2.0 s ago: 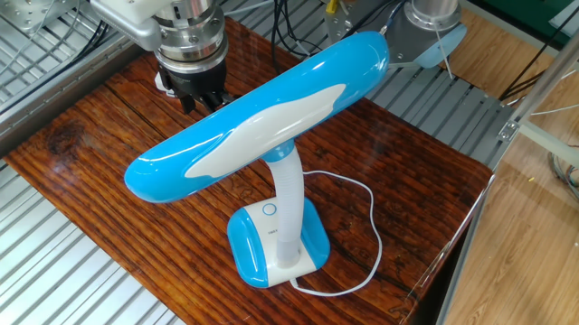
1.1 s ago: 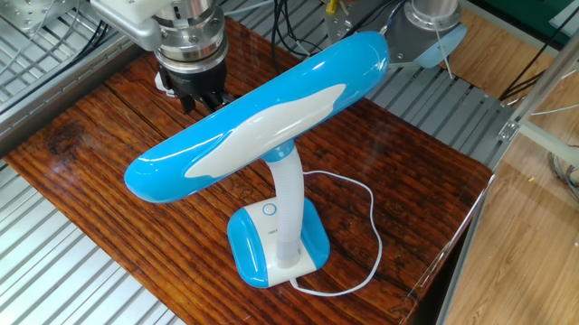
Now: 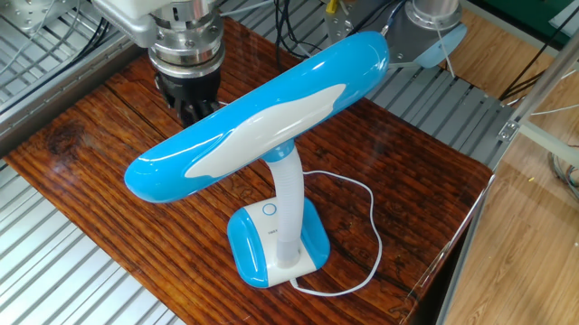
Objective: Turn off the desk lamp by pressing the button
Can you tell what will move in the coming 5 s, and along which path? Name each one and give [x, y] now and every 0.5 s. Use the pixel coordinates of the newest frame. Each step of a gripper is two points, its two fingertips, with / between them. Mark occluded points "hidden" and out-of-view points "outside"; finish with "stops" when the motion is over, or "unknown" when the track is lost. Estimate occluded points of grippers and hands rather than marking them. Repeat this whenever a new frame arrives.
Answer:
gripper: [200, 140]/[199, 139] [192, 146]/[191, 145] [204, 150]/[203, 149] [230, 163]/[230, 163] [243, 178]/[242, 177] [246, 185]/[245, 185] [247, 183]/[246, 183] [253, 167]/[252, 167] [249, 168]/[249, 167] [250, 173]/[250, 173] [256, 174]/[256, 174]

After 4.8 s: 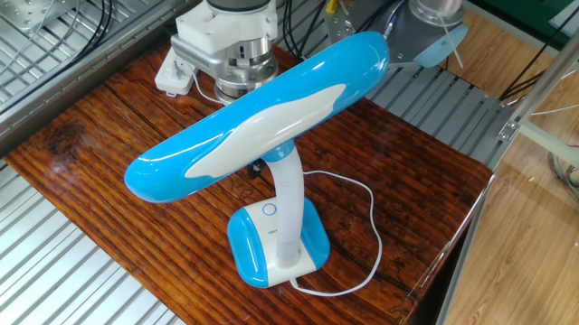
gripper: [255, 175]/[254, 174] [258, 178]/[258, 178] [262, 190]/[262, 189] [266, 194]/[265, 194] [269, 199]/[269, 199] [269, 205]/[268, 205] [268, 208]/[268, 208] [271, 209]/[270, 209] [272, 210]/[272, 210] [268, 196]/[268, 195] [250, 177]/[250, 176]

